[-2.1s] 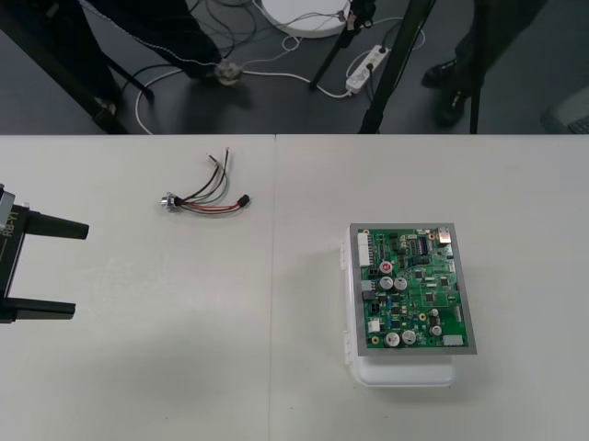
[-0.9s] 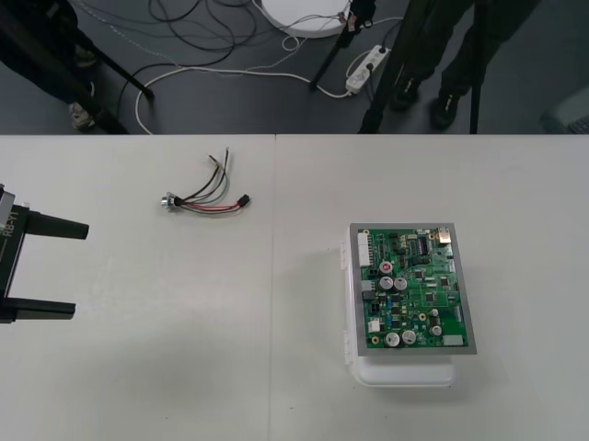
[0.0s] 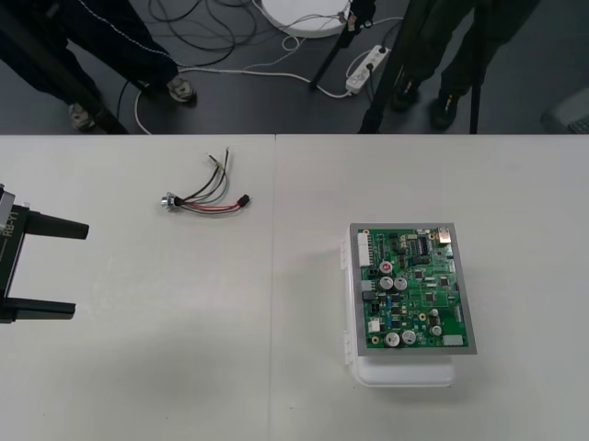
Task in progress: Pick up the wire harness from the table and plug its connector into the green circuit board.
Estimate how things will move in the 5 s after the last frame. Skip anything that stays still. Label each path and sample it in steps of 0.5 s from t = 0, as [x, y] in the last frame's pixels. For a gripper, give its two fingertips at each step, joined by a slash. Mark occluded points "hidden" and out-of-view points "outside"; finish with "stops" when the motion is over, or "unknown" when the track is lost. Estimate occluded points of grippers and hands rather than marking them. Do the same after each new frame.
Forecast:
robot's left gripper: [69, 305]/[83, 236] [69, 305]/[83, 236] [69, 305]/[83, 236] [67, 319]/[79, 253] [64, 309]/[72, 247] [72, 274]/[78, 214] [108, 250]/[114, 200] [136, 234]/[138, 187] [138, 214]/[138, 167] [155, 222]/[156, 176] [153, 218]/[150, 174]
robot's right gripper: outside outside outside outside outside/[579, 264] outside/[578, 245] outside/[587, 238] [566, 349]/[554, 272] [562, 348]/[543, 269] [557, 338]/[547, 259] [550, 336]/[538, 258]

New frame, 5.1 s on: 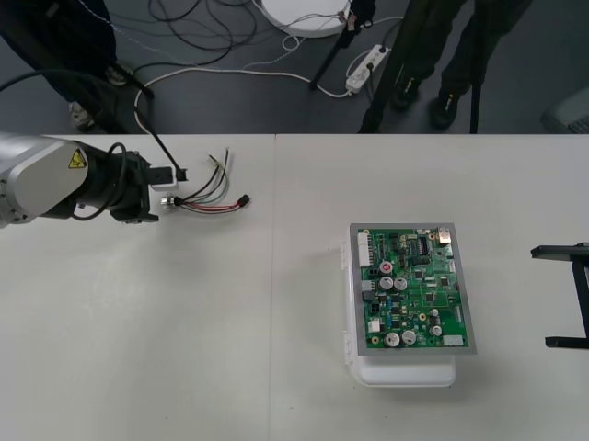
robot's left gripper: [157, 217]/[154, 173] [175, 221]/[173, 178] [178, 227]/[177, 184] [175, 226]/[176, 183] [177, 226]/[177, 184] [178, 226]/[178, 184] [181, 214]/[182, 199] stops
robot's right gripper: [550, 335]/[538, 258] [551, 331]/[538, 255] [551, 329]/[539, 253] [553, 323]/[539, 248] stops

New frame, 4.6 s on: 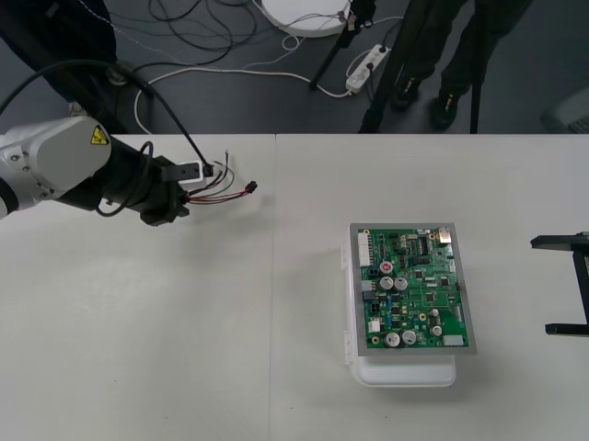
wire harness: [212, 186] [209, 186] [217, 171] [217, 182] [217, 193] [253, 182] [305, 187] [352, 209] [387, 252] [402, 300] [407, 271]
robot's left gripper: [188, 213]/[187, 198] [183, 214]/[183, 198] [189, 202]/[190, 185] [181, 220]/[183, 200] [181, 233]/[183, 211] [215, 222]/[218, 201] [270, 238]/[275, 217] [306, 272]/[316, 251] [319, 318]/[338, 298] [324, 372]/[346, 353] [344, 343]/[360, 325]
robot's right gripper: [550, 323]/[538, 248] [550, 323]/[538, 247] [550, 322]/[538, 247] [550, 321]/[539, 247] [550, 321]/[539, 246] [550, 321]/[539, 246] [551, 320]/[538, 246] [551, 319]/[538, 245] [552, 317]/[538, 244] [555, 308]/[524, 237] [566, 291]/[512, 220]

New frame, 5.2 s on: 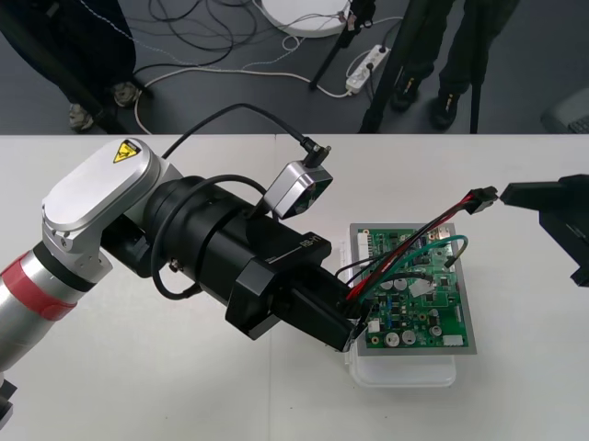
wire harness: [410, 259] [407, 255] [407, 255] [407, 255] [407, 255] [410, 257] [414, 259] [417, 262] [417, 263] [419, 259] [433, 249]
robot's left gripper: [346, 339]/[362, 321] [345, 334]/[360, 317] [345, 333]/[360, 316] [346, 333]/[360, 316] [346, 333]/[361, 316] [346, 333]/[361, 316] [346, 334]/[361, 317] [346, 334]/[361, 317] [342, 338]/[367, 308] [344, 331]/[379, 286] [347, 317]/[378, 274]
robot's right gripper: [578, 270]/[514, 198] [572, 199]/[496, 134] [536, 213]/[460, 146] [543, 243]/[449, 170] [550, 258]/[449, 181] [563, 259]/[454, 180] [535, 239]/[473, 194] [508, 219]/[497, 211] [509, 218]/[498, 210] [511, 214]/[500, 206] [530, 206]/[519, 199]

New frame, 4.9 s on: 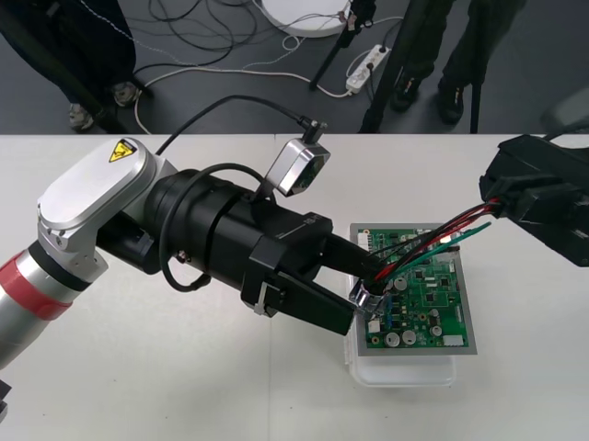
wire harness: [425, 248] [464, 255] [496, 258] [445, 219] [421, 218] [406, 235] [387, 240] [370, 226] [356, 212] [342, 205] [329, 198]
robot's left gripper: [349, 320]/[380, 277] [332, 274]/[359, 236] [323, 226]/[332, 178] [308, 169]/[307, 118] [304, 180]/[311, 122] [282, 178]/[294, 118] [289, 181]/[300, 113] [290, 184]/[301, 111] [296, 184]/[308, 109] [296, 184]/[309, 108] [306, 196]/[322, 120]
robot's right gripper: [519, 206]/[508, 198] outside outside [530, 194]/[527, 184] [499, 193]/[498, 183] [486, 211]/[485, 201] [454, 230]/[452, 220] [426, 204]/[425, 195] [392, 188]/[392, 178] [367, 184]/[368, 175] [364, 174]/[365, 164]

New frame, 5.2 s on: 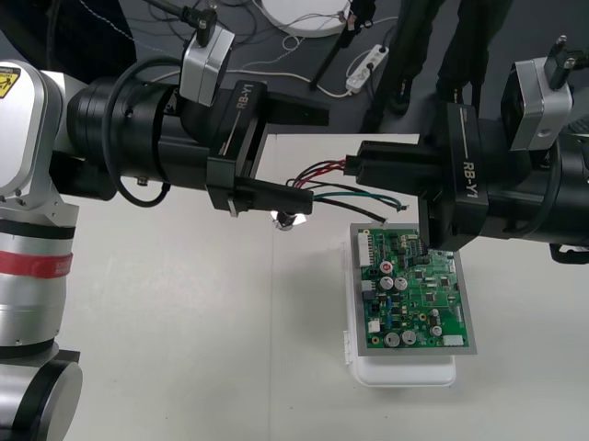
wire harness: [324, 195] [314, 196] [313, 198] [312, 195] [311, 192] [310, 190] [309, 189] [307, 198] [293, 224] [268, 255] [243, 287]
robot's left gripper: [311, 202]/[327, 125] [314, 207]/[334, 128] [314, 207]/[334, 127] [318, 190]/[330, 139] [324, 164]/[324, 162] [324, 164]/[324, 161] [323, 163]/[324, 160] [320, 166]/[320, 163] [301, 202]/[301, 200] [273, 234]/[274, 232] [245, 279]/[245, 277]
robot's right gripper: [363, 170]/[363, 160] [349, 169]/[349, 159] [346, 170]/[346, 160] [344, 169]/[345, 160] [345, 164]/[346, 155] [345, 166]/[346, 153] [341, 208]/[349, 117] [341, 209]/[349, 117] [362, 225]/[364, 137] [409, 275]/[403, 192] [458, 319]/[445, 246]

